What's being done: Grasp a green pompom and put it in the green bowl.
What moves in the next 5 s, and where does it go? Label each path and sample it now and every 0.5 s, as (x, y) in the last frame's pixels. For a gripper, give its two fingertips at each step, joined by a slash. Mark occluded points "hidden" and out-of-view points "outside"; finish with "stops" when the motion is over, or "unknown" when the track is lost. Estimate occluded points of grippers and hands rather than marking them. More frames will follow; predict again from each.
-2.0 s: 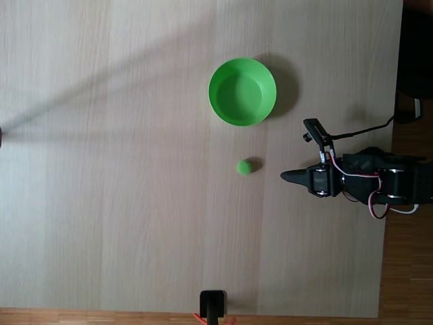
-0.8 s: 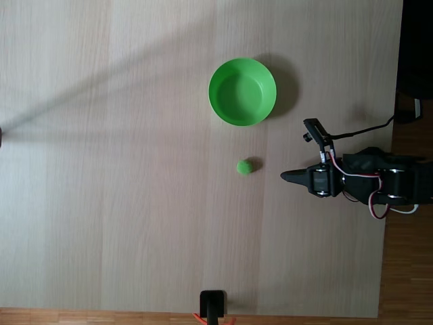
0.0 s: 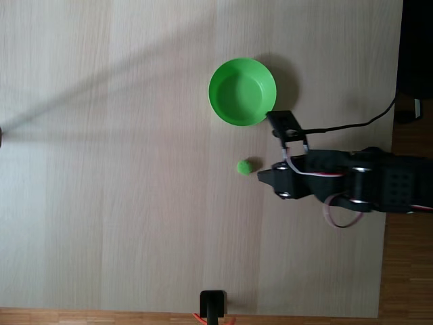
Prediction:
green pompom: (244, 167) (244, 167) (244, 167) (244, 167) (245, 167) (246, 167) hidden hidden (249, 139) (255, 110) (250, 100)
gripper: (259, 173)/(259, 173) (256, 167)/(254, 167) (253, 163)/(234, 168) (253, 163)/(234, 168) (253, 162)/(234, 166) (252, 162)/(233, 166) (252, 162)/(240, 165) (252, 162)/(250, 162) (245, 134)/(244, 134) (254, 98)/(252, 97) (257, 92)/(244, 89)

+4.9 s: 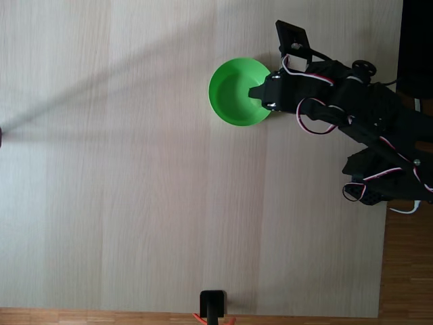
green pompom: (256, 99) (230, 105) (225, 105) stops
gripper: (258, 91)/(250, 90) (255, 96)/(229, 93) (264, 146)/(257, 148) (284, 179)/(283, 179) (289, 180)/(288, 181) (288, 178)/(287, 178) (288, 172)/(288, 172) stops

